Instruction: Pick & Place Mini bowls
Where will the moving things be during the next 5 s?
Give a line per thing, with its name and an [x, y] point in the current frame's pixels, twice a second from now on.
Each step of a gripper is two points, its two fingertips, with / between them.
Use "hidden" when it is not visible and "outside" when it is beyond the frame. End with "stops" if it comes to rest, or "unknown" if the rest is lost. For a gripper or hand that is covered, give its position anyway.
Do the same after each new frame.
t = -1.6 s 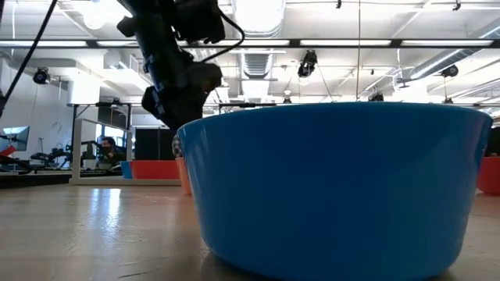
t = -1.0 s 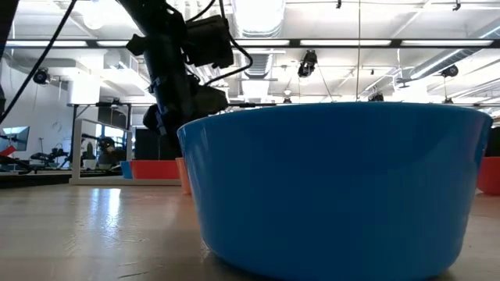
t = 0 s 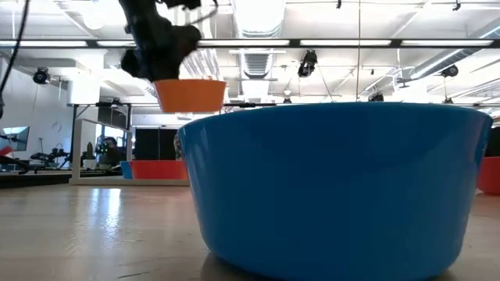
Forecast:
orange mini bowl: [190, 95] [191, 115] [192, 136] [192, 146] [192, 154] [193, 157] [193, 157] [192, 167] stops
robot's left gripper: [174, 100]/[174, 100] [161, 100]/[161, 100] [174, 128]/[174, 128] [176, 143]/[176, 143] [174, 148]/[175, 148] [173, 146]/[179, 145] [176, 140]/[177, 140] [176, 144]/[176, 144] [173, 100]/[173, 100] [151, 65]/[151, 65] [120, 43]/[120, 43]

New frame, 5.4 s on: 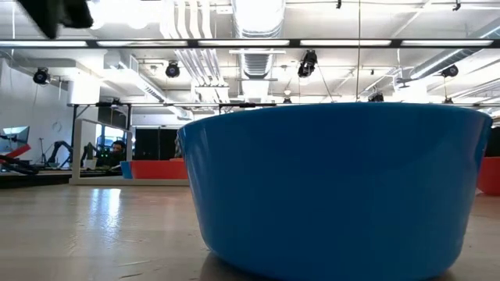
robot's left gripper: [49, 34]/[49, 34] outside outside outside outside outside outside outside outside outside [84, 64]/[84, 64]

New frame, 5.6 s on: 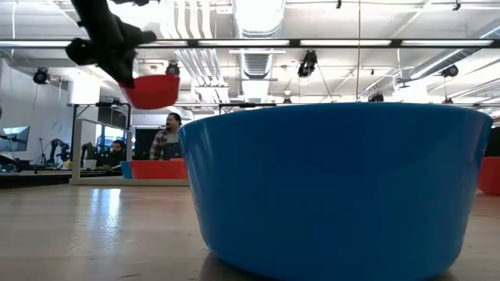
red mini bowl: [151, 91] [162, 123] [160, 137] [160, 144] [162, 145] [162, 151] [162, 161] [161, 165] [161, 168] stops
robot's left gripper: [132, 89]/[132, 89] [146, 114]/[146, 114] [145, 134]/[145, 134] [148, 135]/[148, 135] [150, 135]/[150, 135] [148, 135]/[152, 135] [147, 130]/[148, 130] [139, 142]/[139, 142] [154, 102]/[154, 102] [157, 42]/[157, 42] [160, 26]/[160, 26]
robot's right gripper: outside outside outside outside outside outside outside outside outside [305, 22]/[305, 27] [345, 95]/[345, 97]

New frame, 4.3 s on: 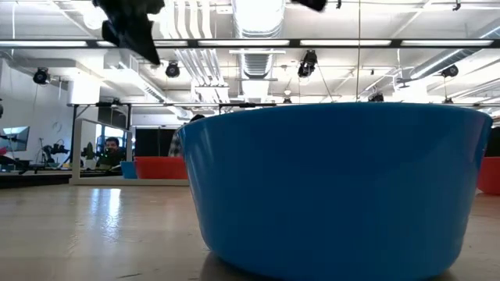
blue mini bowl: hidden hidden hidden hidden hidden hidden [236, 94] [199, 114] [193, 151] [191, 175] [191, 176]
robot's left gripper: [157, 63]/[157, 63] [159, 27]/[159, 27] [164, 22]/[164, 22] [167, 18]/[167, 18] [167, 18]/[167, 18] [167, 19]/[167, 19] [167, 19]/[167, 19] [166, 19]/[166, 19] [166, 19]/[166, 19] [165, 18]/[165, 18] [160, 24]/[160, 24]
robot's right gripper: outside [329, 71]/[329, 75] [351, 118]/[352, 120] [349, 149]/[352, 150] [348, 173]/[351, 174] [331, 167]/[331, 167] [251, 98]/[251, 98] [217, 134]/[217, 134] [214, 151]/[214, 151] [212, 150]/[217, 153] [226, 126]/[230, 129]

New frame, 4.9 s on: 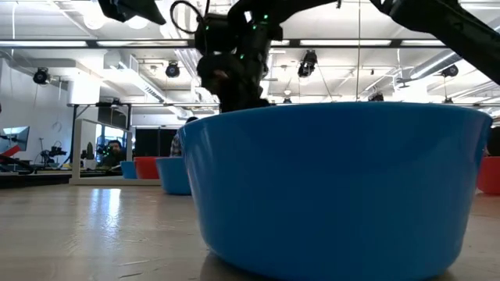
blue mini bowl: [191, 176] [191, 176] [191, 176] [191, 176] [191, 176] [191, 176] [191, 176] [191, 176] [190, 164] [185, 107] [167, 76]
robot's left gripper: [163, 22]/[163, 22] [155, 31]/[155, 31] [158, 42]/[159, 38] [162, 95]/[162, 94] [174, 129]/[179, 128] [170, 156]/[177, 155] [170, 167]/[178, 166] [172, 167]/[176, 166] [171, 166]/[171, 166] [166, 109]/[166, 109] [150, 79]/[150, 79]
robot's right gripper: [223, 135]/[229, 139] [239, 66]/[241, 68] [265, 21]/[266, 24] [285, 5]/[286, 8] [292, 3]/[293, 7] [292, 2]/[292, 5] [291, 2]/[292, 5] [291, 1]/[291, 4] outside/[290, 3] stops

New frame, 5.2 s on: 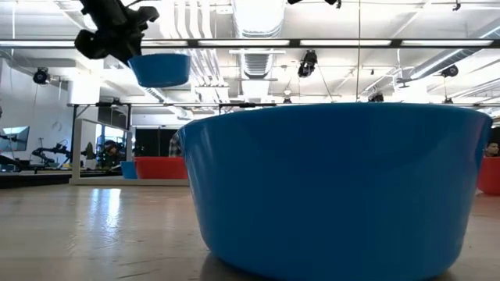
blue mini bowl: [160, 69] [153, 92] [147, 114] [147, 130] [150, 139] [150, 142] [151, 143] [152, 144] [150, 149] [146, 162] [146, 162]
robot's left gripper: [143, 73]/[143, 73] [137, 79]/[137, 79] [138, 108]/[138, 108] [140, 118]/[140, 118] [145, 127]/[145, 127] [146, 130]/[146, 131] [149, 130]/[149, 130] [149, 130]/[149, 130] [148, 129]/[149, 130] [153, 128]/[156, 130] [159, 136]/[159, 136]

